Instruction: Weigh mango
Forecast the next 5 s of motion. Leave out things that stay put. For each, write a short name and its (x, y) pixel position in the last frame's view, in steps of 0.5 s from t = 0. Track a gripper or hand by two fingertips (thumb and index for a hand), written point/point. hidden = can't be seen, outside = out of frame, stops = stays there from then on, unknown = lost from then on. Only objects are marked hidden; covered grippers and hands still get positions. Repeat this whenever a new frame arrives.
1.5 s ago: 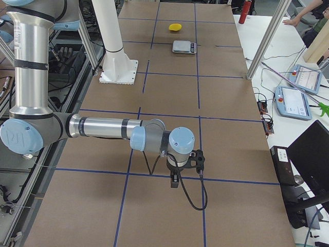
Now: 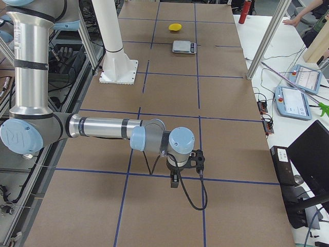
yellow mango: (175, 27) (175, 27) (175, 27) (175, 27) (176, 27) (177, 28) (180, 34) (183, 39) (183, 40) stops
right gripper: outside outside outside (177, 27)/(177, 24) (177, 29)/(177, 26) (177, 32)/(178, 28) (181, 38)/(181, 34) (183, 42)/(184, 39) (183, 44)/(184, 40) (183, 45)/(183, 41) (183, 41)/(184, 37)

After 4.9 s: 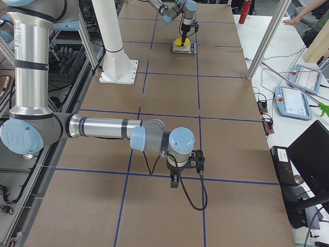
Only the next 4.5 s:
right gripper: (182, 46)/(183, 42) (185, 28)/(186, 25) (188, 11)/(188, 8) outside outside outside outside outside outside outside
person's hand: (286, 20)/(282, 22) (286, 20)/(282, 22) (286, 20)/(282, 22) (286, 20)/(282, 22) (286, 20)/(282, 22) (289, 22)/(286, 24) (300, 30)/(298, 34) (302, 32)/(301, 36) stops

